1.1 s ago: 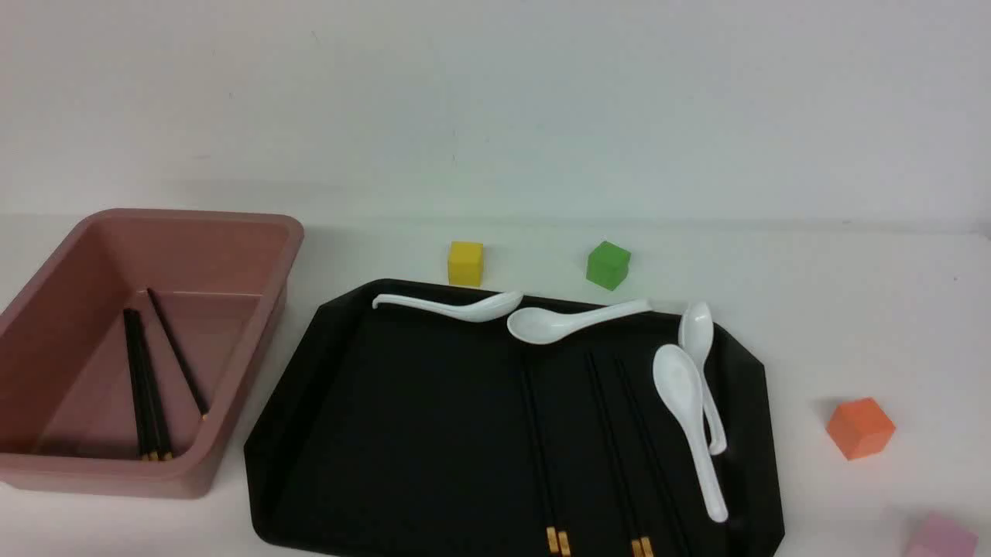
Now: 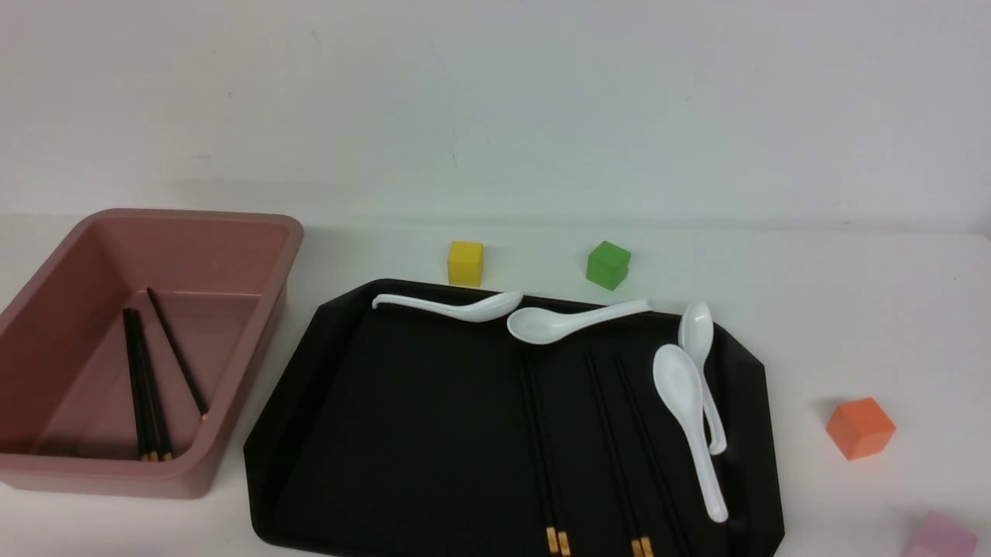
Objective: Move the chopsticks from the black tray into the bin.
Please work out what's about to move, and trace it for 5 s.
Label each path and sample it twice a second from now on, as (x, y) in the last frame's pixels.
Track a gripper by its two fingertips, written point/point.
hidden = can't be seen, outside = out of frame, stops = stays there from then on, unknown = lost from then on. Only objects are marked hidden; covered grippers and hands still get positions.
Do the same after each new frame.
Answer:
black gold-banded chopstick pair: (540, 447) (540, 447) (540, 447) (540, 447) (540, 447) (540, 447) (538, 446) (512, 378) (388, 317) (196, 314) (165, 370)
robot's left gripper: outside outside outside (253, 552)/(261, 549) (489, 496)/(498, 494) (524, 473)/(566, 466) (519, 501)/(559, 493) (533, 474)/(549, 472) (227, 217)/(250, 214) (81, 326)/(100, 319) (98, 373)/(135, 360)

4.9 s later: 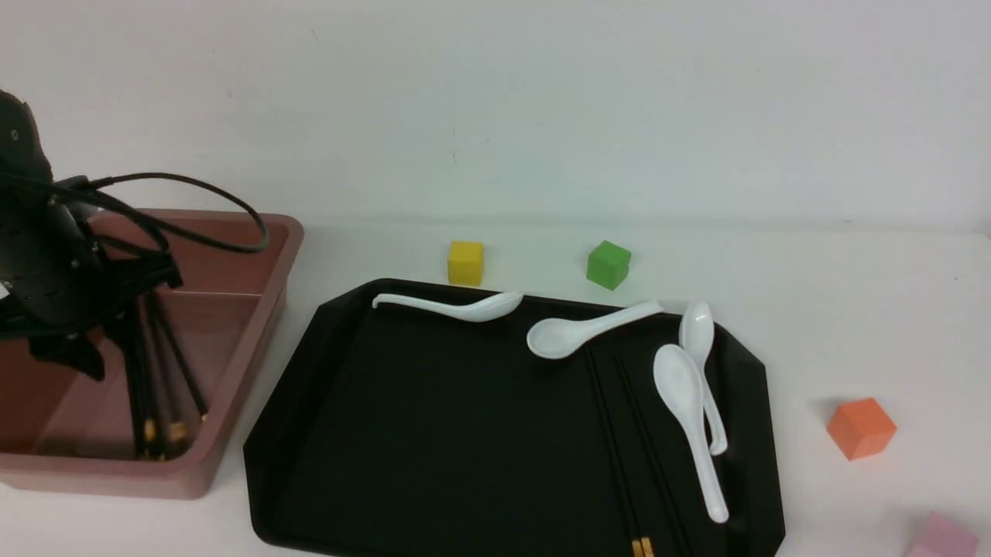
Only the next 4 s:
robot's left gripper: (102, 372)/(136, 359) (74, 315)/(74, 315) outside outside outside outside outside stops

